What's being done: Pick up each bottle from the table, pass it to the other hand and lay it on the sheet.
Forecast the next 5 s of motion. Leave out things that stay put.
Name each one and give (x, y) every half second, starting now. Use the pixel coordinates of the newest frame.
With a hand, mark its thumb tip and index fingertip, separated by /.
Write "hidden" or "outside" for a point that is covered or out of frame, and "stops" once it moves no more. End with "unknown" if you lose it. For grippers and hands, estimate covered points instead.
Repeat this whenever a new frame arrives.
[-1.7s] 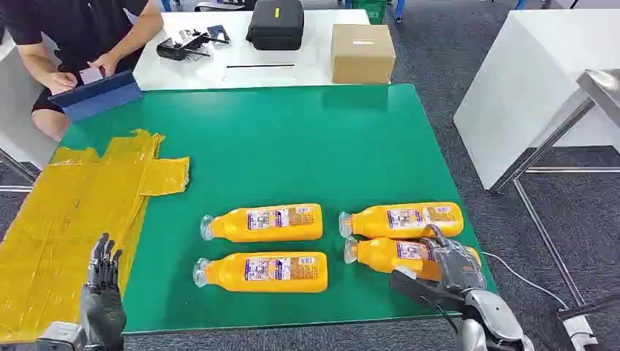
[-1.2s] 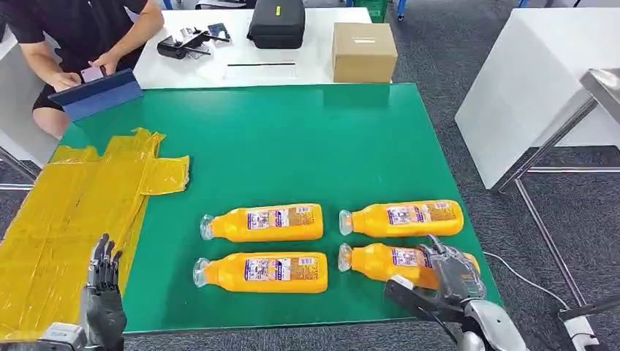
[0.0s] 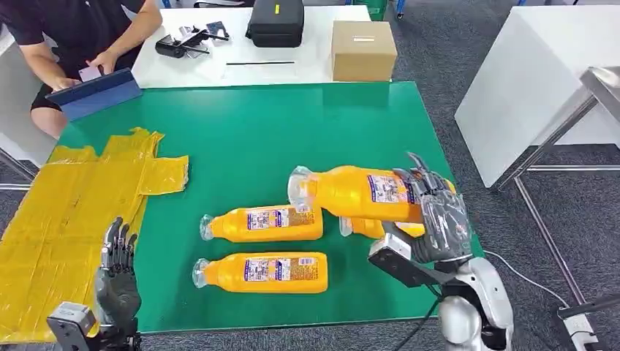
orange detergent bottle: (373, 195) (302, 189) (232, 184) (187, 179) (167, 178) (175, 183) (176, 189) (177, 192) (178, 192) (183, 194) (179, 202)
left robot hand: (135, 235)/(120, 218) (148, 219)/(137, 203) (161, 203)/(155, 187) (170, 196)/(165, 175) (175, 194)/(169, 166) (177, 194)/(174, 160) (177, 192)/(181, 157) (178, 191)/(184, 163) (179, 191)/(184, 170) (178, 194)/(187, 173) (169, 201)/(182, 180)
right robot hand: (385, 224)/(395, 171) (328, 215)/(329, 167) (271, 206)/(263, 163) (233, 201)/(221, 161) (214, 201)/(203, 163) (219, 207)/(210, 175) (220, 213)/(211, 179) (222, 215)/(214, 181) (223, 215)/(216, 180) (224, 216)/(220, 166) (234, 205)/(239, 143)

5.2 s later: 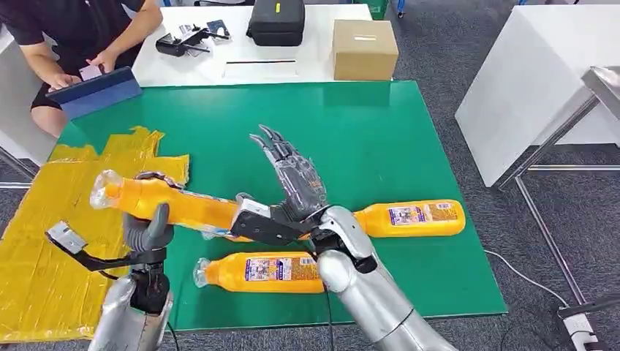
orange detergent bottle: (174, 207) (153, 215) (132, 224) (132, 225) (139, 224) (140, 224) (143, 223) stops
left robot hand: (164, 205)/(177, 183) (164, 219)/(166, 190) (165, 234)/(155, 197) (171, 235)/(164, 197) (175, 234)/(174, 195) (142, 247)/(135, 212) (85, 267)/(68, 239) (29, 287)/(2, 266) (32, 304)/(2, 278) (39, 297)/(5, 259) (46, 289)/(9, 239)
right robot hand: (240, 197)/(250, 135) (260, 206)/(271, 137) (281, 215)/(291, 140) (304, 223)/(320, 138) (313, 227)/(332, 139) (325, 225)/(344, 144) (346, 220)/(367, 150) (367, 214)/(389, 156) (384, 229)/(412, 176) (391, 228)/(421, 179) (399, 227)/(430, 182)
human hand on the left: (80, 79)/(72, 87) (81, 79)/(71, 87) (81, 79)/(71, 87) (81, 79)/(71, 87) (60, 33)/(50, 35) outside outside outside outside outside outside

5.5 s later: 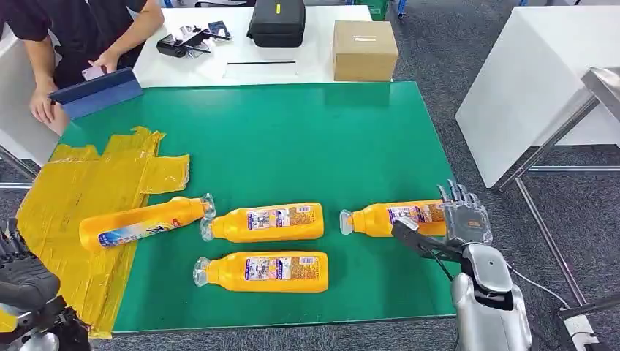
orange detergent bottle: (405, 219) (405, 218) (404, 218) (404, 217) (408, 215) (412, 212) (416, 199) (360, 160) (308, 119) (228, 148) (165, 177)
left robot hand: (53, 281)/(13, 219) (51, 277)/(10, 220) (49, 273)/(8, 220) (46, 269)/(6, 221) (33, 285)/(2, 253) (24, 293)/(0, 268) (22, 305)/(0, 281) (21, 272)/(34, 232) (92, 235)/(85, 201) (107, 228)/(93, 198) (120, 221)/(104, 195)
right robot hand: (407, 226)/(439, 185) (406, 226)/(433, 186) (406, 226)/(427, 186) (405, 226)/(420, 187) (415, 228)/(424, 193) (424, 227)/(429, 191) (436, 216)/(437, 175) (390, 181)/(387, 133) (356, 158)/(351, 97) (282, 179)/(273, 128) (225, 203)/(214, 156)
human hand on the left: (53, 102)/(50, 122) (61, 89)/(58, 108) (68, 77)/(66, 94) (76, 64)/(74, 80) (82, 65)/(80, 82) (85, 63)/(82, 80) (84, 59)/(77, 76) stops
human hand on the right: (90, 63)/(105, 74) (89, 60)/(100, 74) (88, 58)/(96, 74) (87, 55)/(92, 74) (93, 57)/(99, 75) (96, 58)/(101, 75) (92, 54)/(98, 73) stops

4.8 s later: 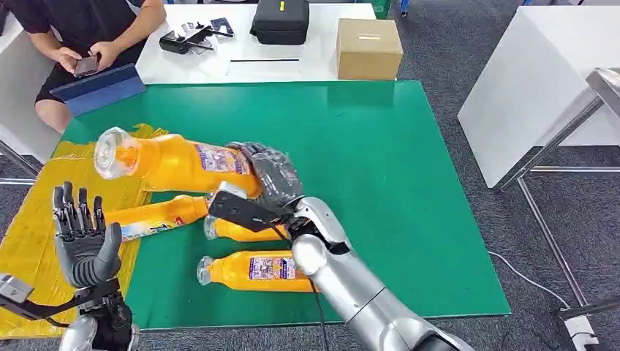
orange detergent bottle: (180, 166) (142, 195) (155, 191) (168, 186) (154, 199) (141, 212) (128, 225) (122, 229) (112, 231) (96, 243) (90, 266)
left robot hand: (115, 224)/(98, 197) (126, 217)/(113, 191) (149, 219)/(139, 192) (172, 220)/(164, 194) (169, 222)/(159, 196) (165, 224)/(153, 197) (161, 226)/(148, 199) (157, 229)/(145, 201) (146, 231)/(133, 203) (128, 243)/(115, 214) (118, 272)/(105, 235)
right robot hand: (237, 192)/(227, 146) (206, 219)/(195, 170) (216, 216)/(204, 168) (226, 213)/(214, 166) (215, 225)/(202, 178) (204, 237)/(191, 191) (194, 249)/(179, 204) (190, 254)/(172, 202) (194, 244)/(184, 184) (221, 218)/(229, 158) (267, 201)/(275, 141)

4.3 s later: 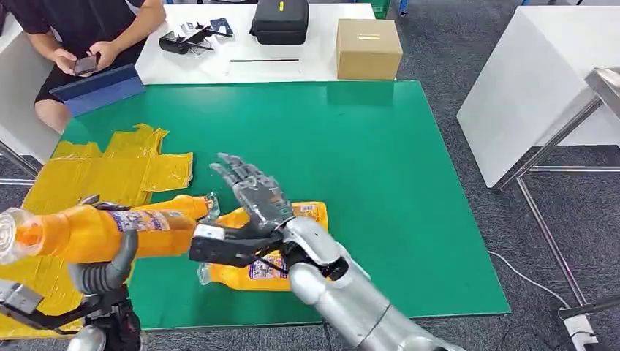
orange detergent bottle: (149, 221) (149, 221) (149, 221) (149, 221) (149, 221) (149, 221) (49, 104) (113, 19) (157, 29) stops
orange detergent bottle: (99, 234) (92, 257) (86, 280) (103, 292) (122, 286) (125, 292) (130, 299) (130, 299) (130, 299) (123, 297) (101, 270)
left robot hand: (132, 232)/(118, 206) (122, 260)/(109, 226) (112, 289)/(100, 247) (131, 309)/(122, 258) (147, 310)/(125, 252) (158, 307)/(124, 257) (115, 307)/(88, 258) outside outside outside outside
right robot hand: (202, 225)/(210, 165) (249, 208)/(257, 148) (295, 190)/(303, 131) (313, 185)/(319, 128) (318, 192)/(321, 136) (318, 198)/(320, 143) (320, 201)/(322, 146) (322, 224)/(323, 172) (304, 250)/(305, 188) (285, 263)/(278, 201) (269, 278)/(258, 211)
human hand on the left: (77, 58)/(75, 74) (79, 59)/(75, 74) (81, 59)/(76, 74) (71, 66)/(67, 81) (30, 102)/(24, 115) (118, 198)/(109, 210) (14, 124)/(17, 142) (132, 43)/(137, 54) (127, 74)/(123, 92) (60, 227)/(34, 249) (82, 248)/(58, 279)
human hand on the right: (89, 51)/(95, 70) (90, 52)/(95, 70) (91, 52)/(94, 71) (91, 52)/(94, 71) (92, 50)/(96, 70) (95, 66)/(107, 72) (92, 56)/(105, 71) (86, 58)/(96, 76) (83, 65)/(97, 76) outside outside

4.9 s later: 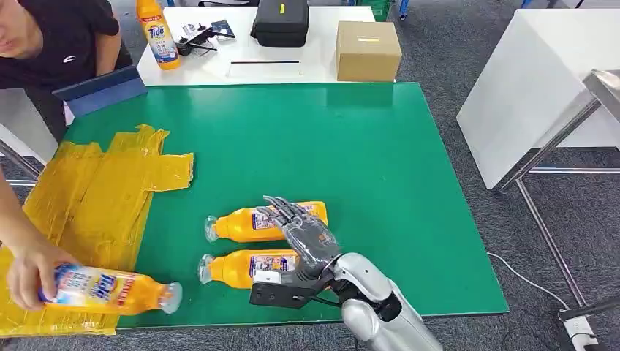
orange detergent bottle: (98, 290) (113, 190) (128, 90) (138, 30) stops
orange detergent bottle: (268, 270) (268, 270) (268, 270) (268, 270) (268, 270) (268, 270) (271, 267) (274, 263) (275, 261) (277, 268) (248, 228)
right robot hand: (267, 275)/(258, 208) (276, 286)/(261, 222) (285, 297)/(265, 235) (292, 304)/(270, 245) (298, 304)/(275, 250) (304, 305)/(281, 254) (308, 297)/(288, 251) (310, 286)/(295, 242) (311, 284)/(297, 240) (316, 290)/(302, 247) (292, 260)/(282, 208)
human hand on the left: (77, 265)/(50, 297) (101, 183)/(87, 208) (124, 101)/(123, 120) (130, 53)/(135, 69) (108, 57)/(110, 73) (87, 61)/(85, 77) (79, 64)/(75, 79) stops

